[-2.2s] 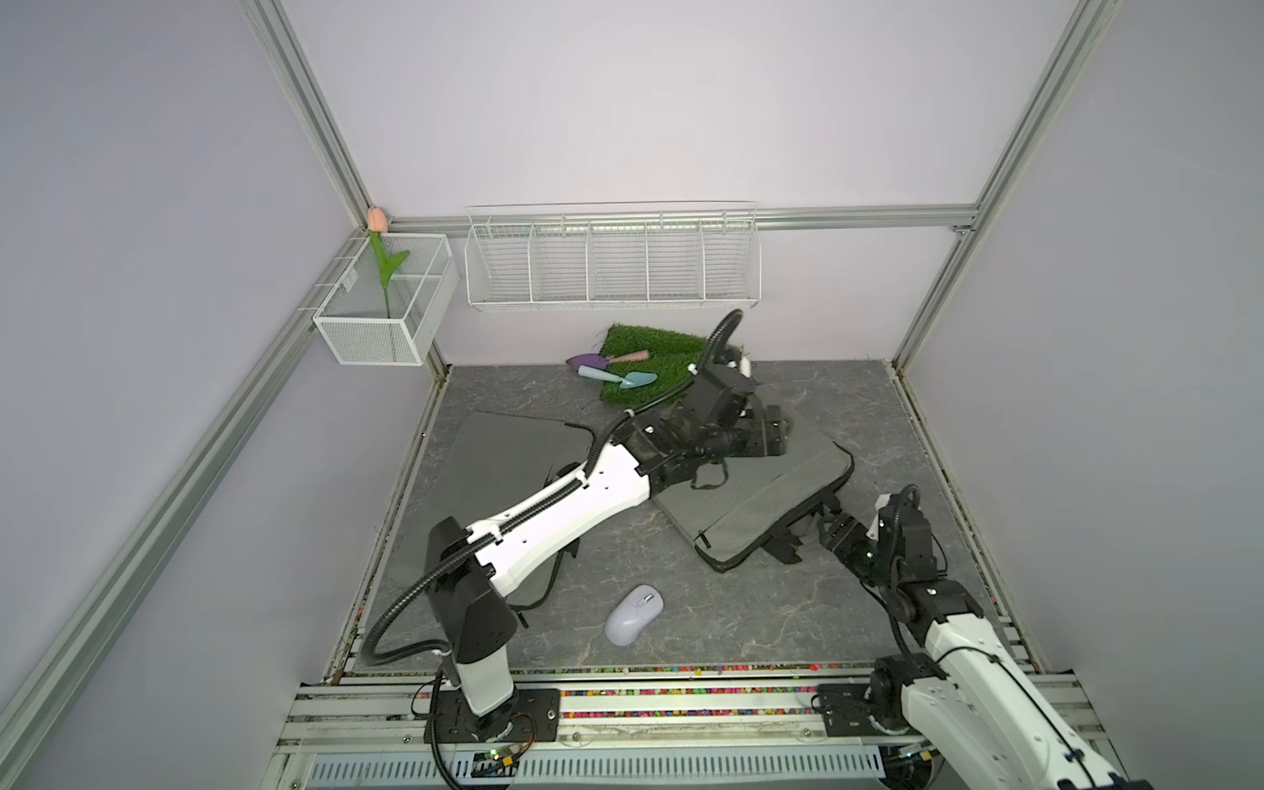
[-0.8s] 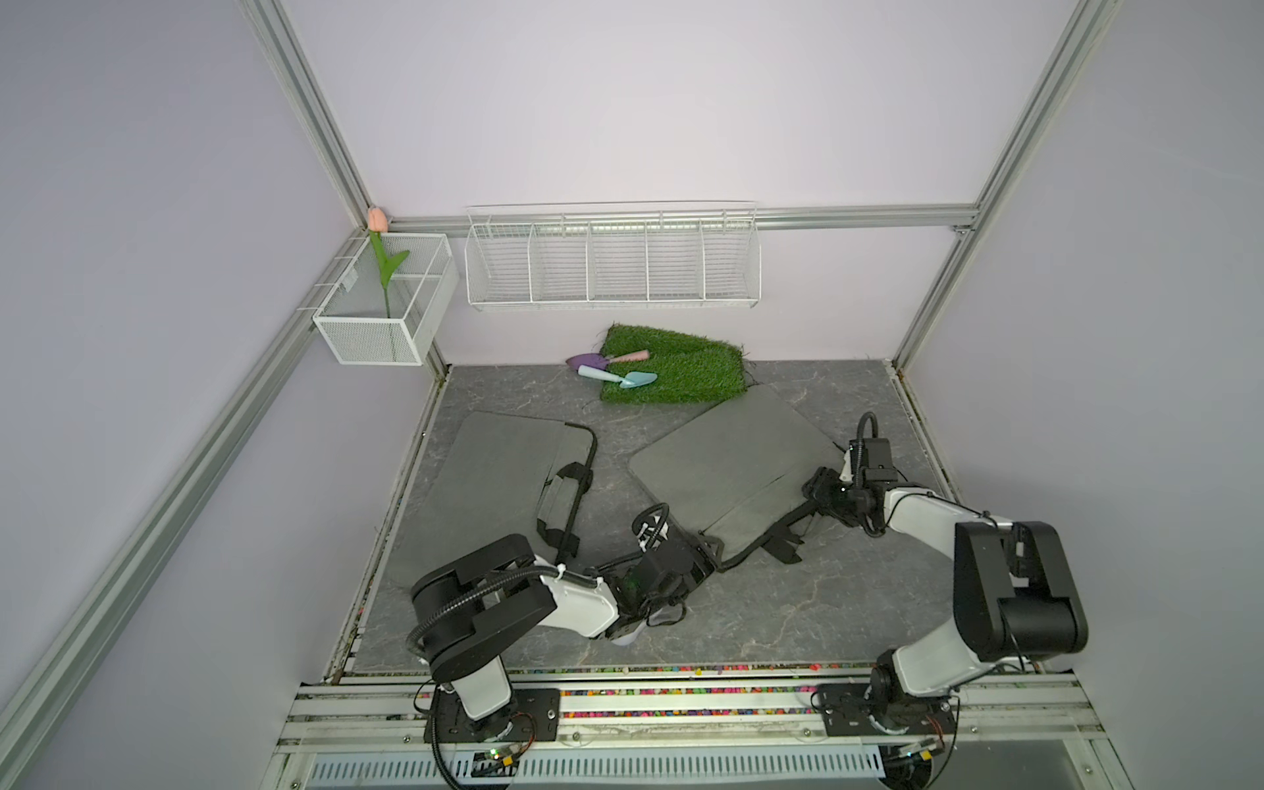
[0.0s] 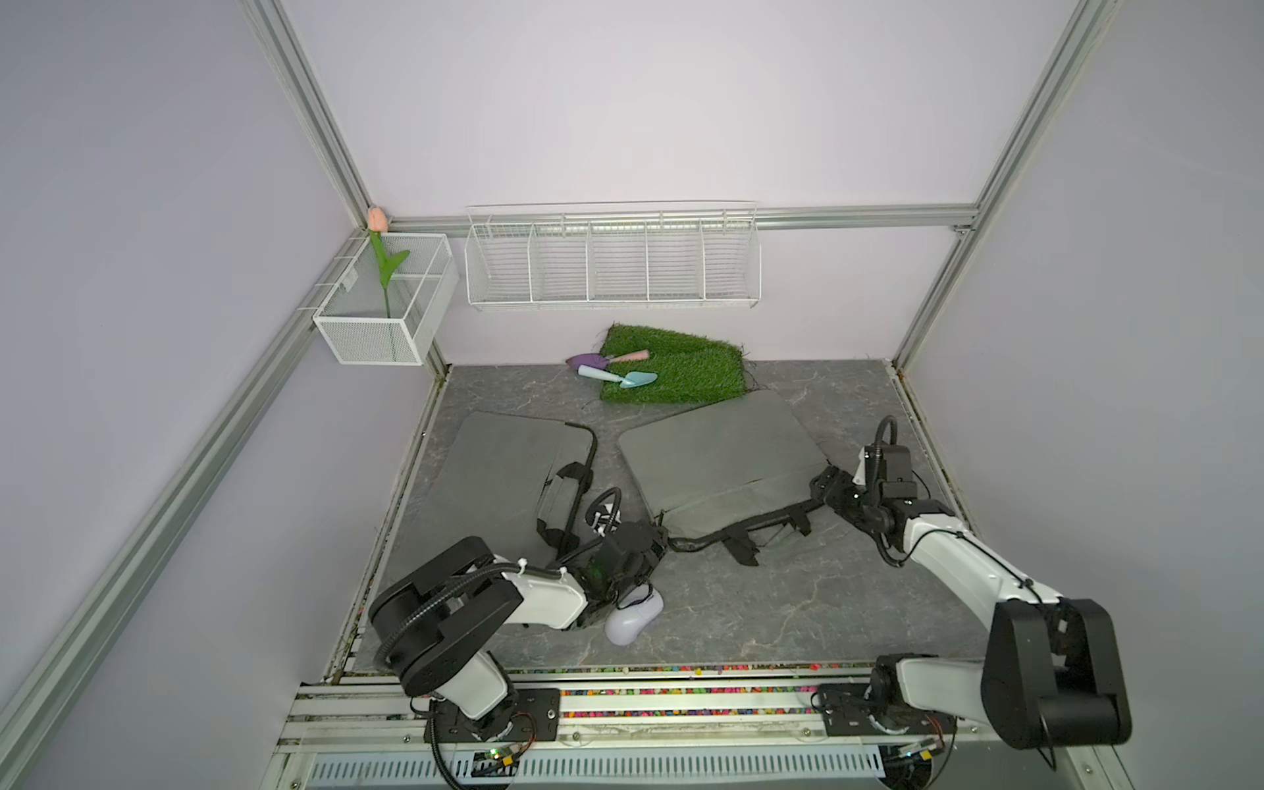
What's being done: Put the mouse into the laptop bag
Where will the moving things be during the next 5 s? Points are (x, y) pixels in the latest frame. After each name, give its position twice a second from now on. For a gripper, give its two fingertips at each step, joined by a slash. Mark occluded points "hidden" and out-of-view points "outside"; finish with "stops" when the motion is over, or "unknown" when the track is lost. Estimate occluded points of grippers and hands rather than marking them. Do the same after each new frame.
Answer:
grey laptop bag with black handles: (725, 468) (705, 460) (697, 459) (688, 458) (679, 456) (674, 456) stops
robot's left gripper: (665, 531)/(665, 531) (627, 496)/(627, 496) (611, 475)/(611, 475) (606, 462)/(606, 462) (584, 467)/(584, 467) (577, 469)/(577, 469) (576, 470)/(576, 469) (576, 470)/(576, 470) (576, 470)/(576, 470) (575, 469)/(575, 469) (564, 485)/(586, 467)
robot's right gripper: (814, 482)/(843, 502) (840, 474)/(861, 491) (818, 485)/(835, 495) (807, 498)/(818, 503) (794, 486)/(814, 490) (774, 459)/(790, 451) (764, 499)/(769, 492) (764, 521)/(769, 512) (765, 515)/(771, 504) (762, 508)/(763, 507) (785, 514)/(785, 513)

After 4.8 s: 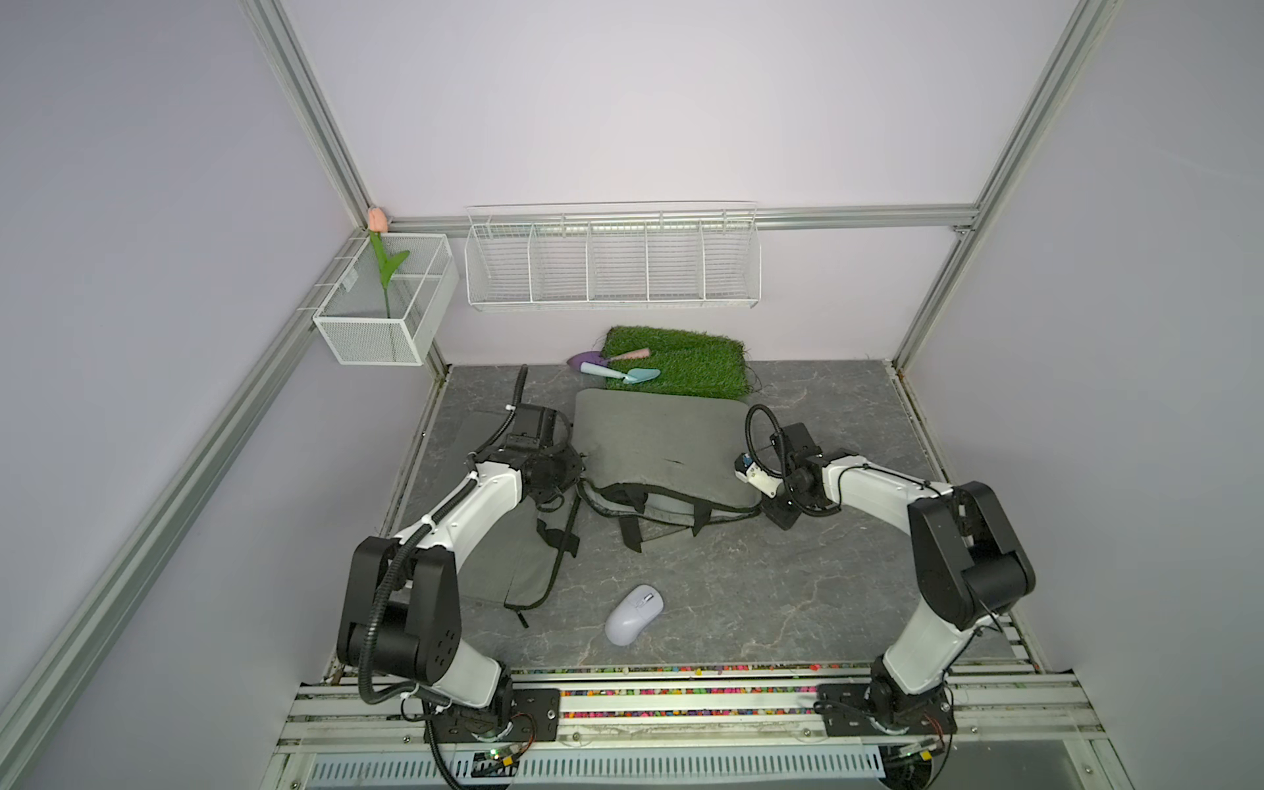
grey laptop bag with black handles: (666, 458) (680, 470) (687, 473) (692, 475) (692, 474) (688, 470) (689, 468) (691, 470) (685, 465) (680, 461) (677, 457)
robot's left gripper: (576, 474)/(576, 474) (585, 452)/(606, 435) (725, 449)/(740, 439) (774, 466)/(779, 462) (790, 452)/(793, 448) (763, 473)/(771, 467) (775, 512)/(777, 511) (787, 512)/(787, 512) (783, 500)/(783, 500) (768, 474)/(768, 474) (767, 475)/(767, 475)
robot's right gripper: (771, 509)/(772, 508) (789, 511)/(789, 511) (794, 517)/(795, 516) (797, 516)/(798, 515) (783, 532)/(783, 531) (789, 534)/(790, 533) (790, 532)/(791, 532) (789, 528)/(789, 527) (795, 524)/(819, 513) (793, 518)/(811, 513) (776, 496)/(790, 491)

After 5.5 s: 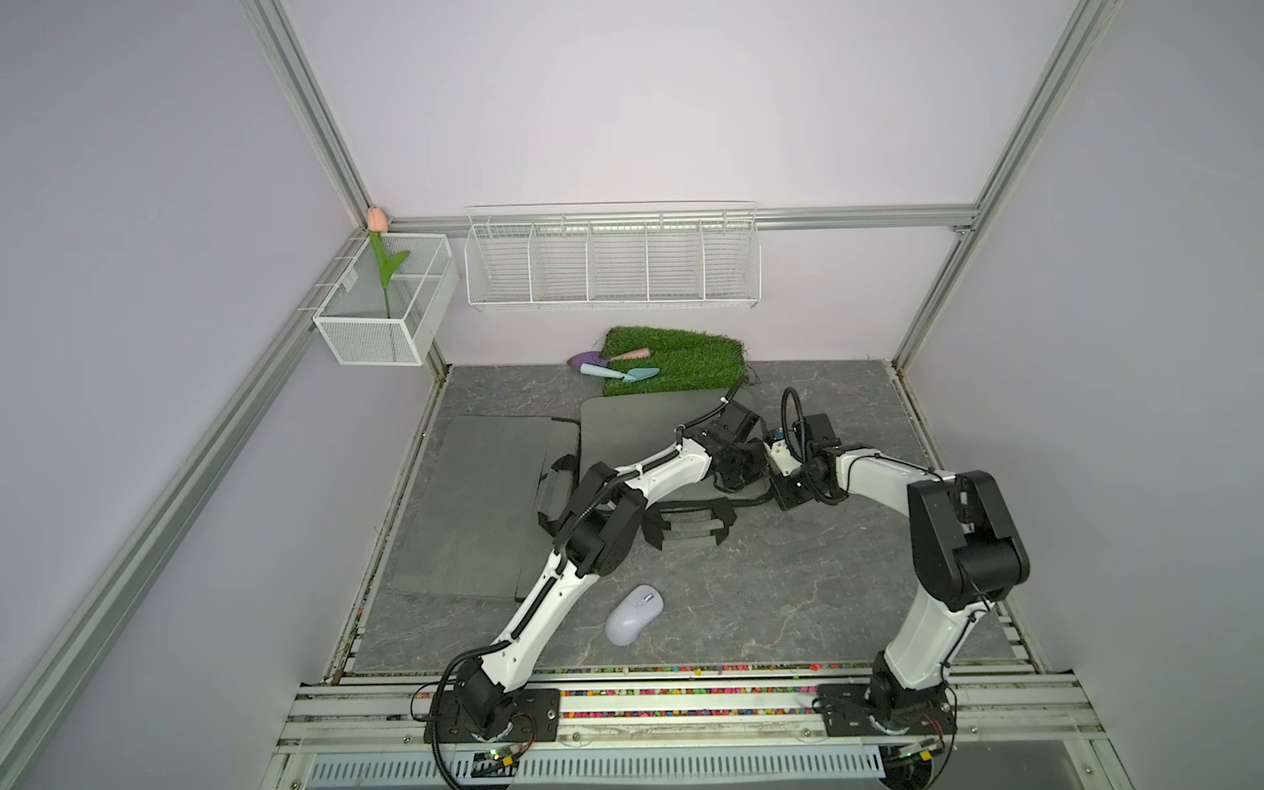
robot's left gripper: (767, 474)/(767, 474) (766, 475)/(767, 475) (766, 475)/(766, 475) (764, 476)/(764, 476) (762, 483)/(762, 483) (737, 474)/(745, 471) (742, 468)/(749, 466) (772, 490)/(778, 488) (787, 506)/(788, 506) (758, 506)/(758, 506) (750, 509)/(763, 507)
robot's right gripper: (776, 495)/(777, 494) (779, 499)/(780, 498) (762, 500)/(763, 500) (754, 509)/(754, 509) (745, 525)/(745, 525) (735, 535)/(735, 535) (780, 514)/(780, 514) (776, 532)/(777, 532) stops

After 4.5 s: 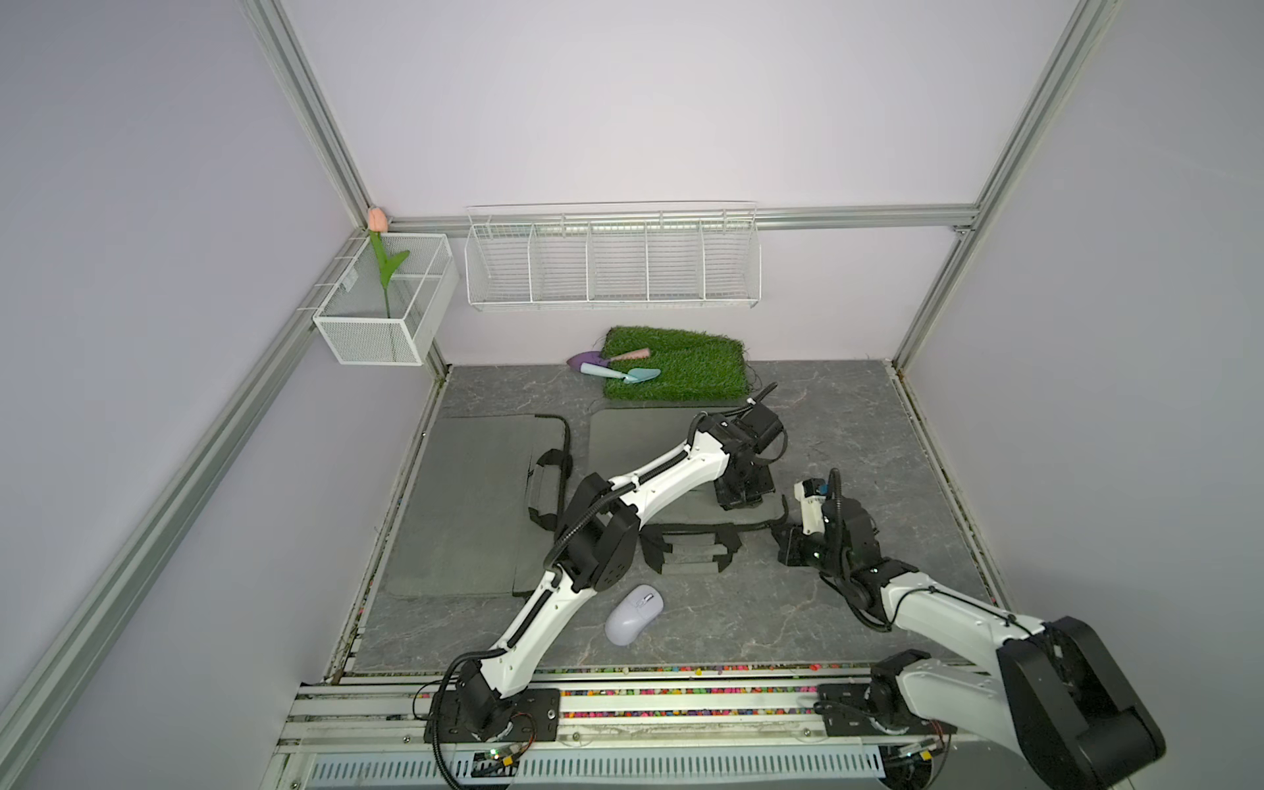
grey laptop bag with black handles: (685, 470) (684, 470) (684, 470) (680, 465) (676, 464) (683, 476) (685, 474) (694, 477) (716, 488) (727, 496) (730, 507)
robot's left gripper: (758, 506)/(758, 506) (750, 509)/(763, 507) (751, 511)/(763, 508) (748, 514)/(759, 512) (744, 516)/(757, 514) (662, 448)/(696, 435) (581, 483)/(611, 469) (596, 500)/(611, 491) (627, 499)/(633, 495) stops
robot's right gripper: (774, 529)/(775, 529) (770, 531)/(771, 531) (757, 536)/(758, 536) (734, 548)/(735, 548) (727, 552)/(728, 552) (728, 555)/(728, 555) (748, 548)/(749, 548) (756, 545)/(757, 545) (740, 567)/(741, 567) (691, 562)/(692, 562) (637, 556)/(637, 556)

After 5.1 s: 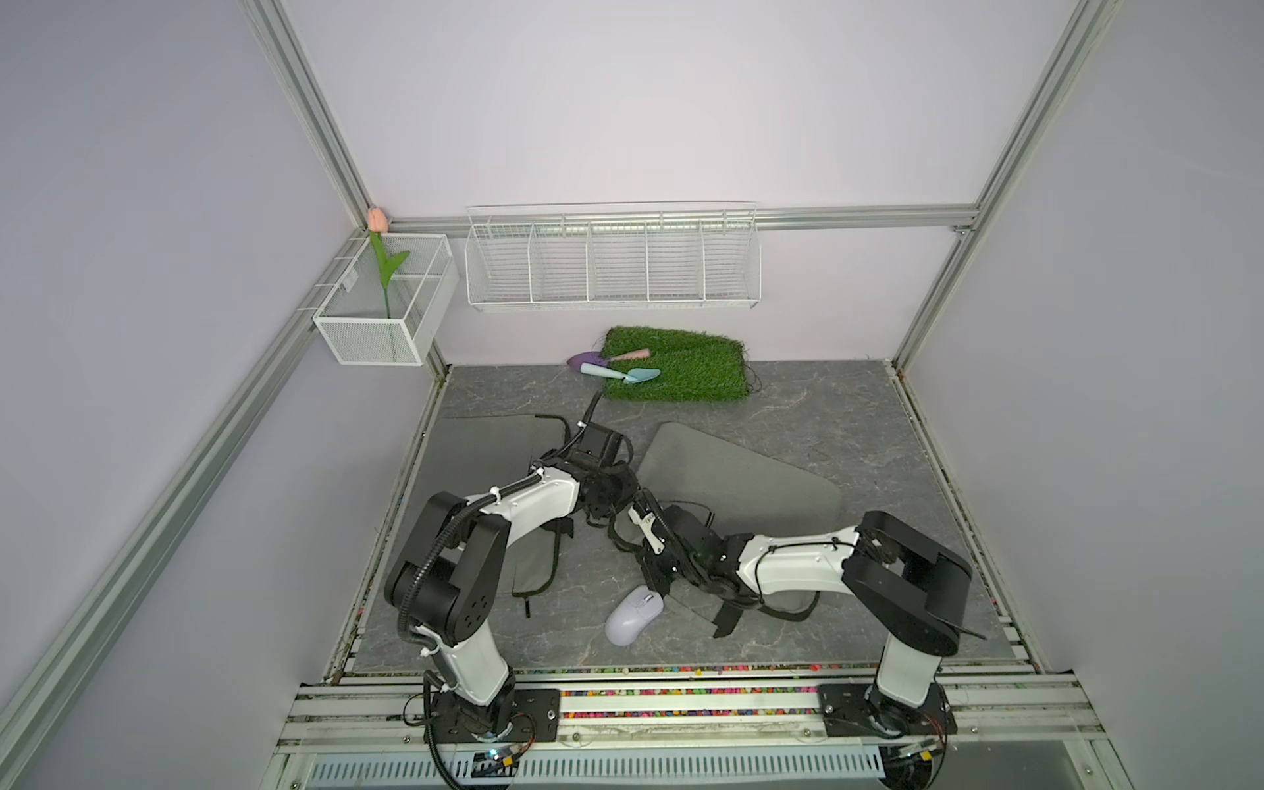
grey laptop bag with black handles: (731, 510) (757, 488) (779, 475) (786, 480) (789, 480) stops
robot's left gripper: (630, 498)/(635, 494) (637, 522)/(641, 518) (689, 507)/(696, 502) (663, 455)/(689, 440) (682, 480)/(706, 461) (705, 493)/(712, 488) (708, 489)/(712, 486) stops
robot's right gripper: (636, 557)/(637, 557) (678, 538)/(678, 537) (737, 543)/(738, 543) (749, 549)/(749, 548) (756, 547)/(756, 547) (756, 553)/(779, 553) (745, 572)/(765, 571) (738, 555)/(753, 555) (742, 556)/(748, 556) (749, 563)/(750, 563) (748, 568)/(749, 568)

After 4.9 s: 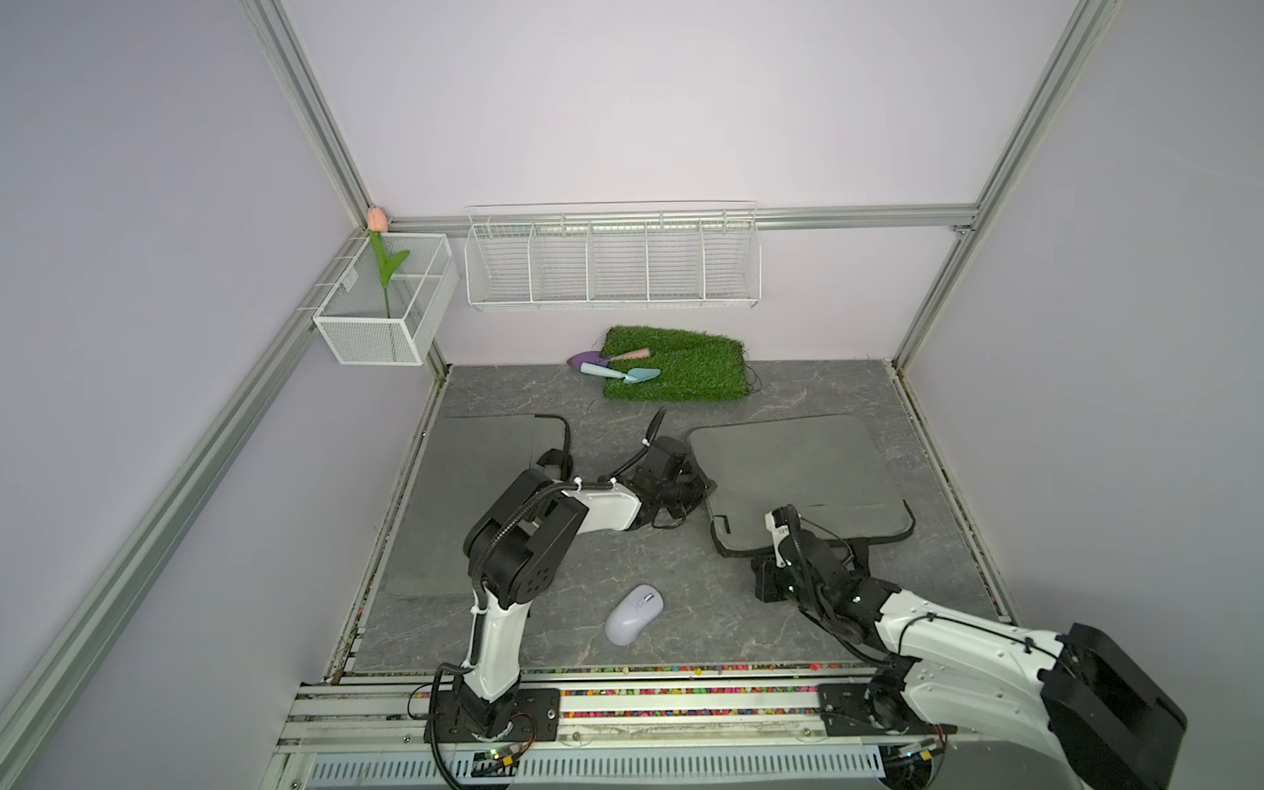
grey laptop bag with black handles: (798, 484) (793, 489) (788, 494) (772, 496) stops
robot's left gripper: (714, 488)/(715, 487) (716, 488)/(717, 487) (704, 502)/(705, 501) (696, 524)/(697, 523) (702, 527)/(703, 526) (702, 527)/(702, 526) (692, 526)/(717, 506) (685, 547)/(713, 546) (702, 608)/(726, 620) (713, 595)/(729, 604) (724, 598)/(724, 598)
robot's right gripper: (752, 563)/(753, 563) (712, 569)/(712, 568) (696, 570)/(696, 569) (708, 582)/(709, 582) (730, 593)/(731, 593) (716, 600)/(717, 600) (708, 589)/(733, 580) (740, 569)/(760, 567) stops

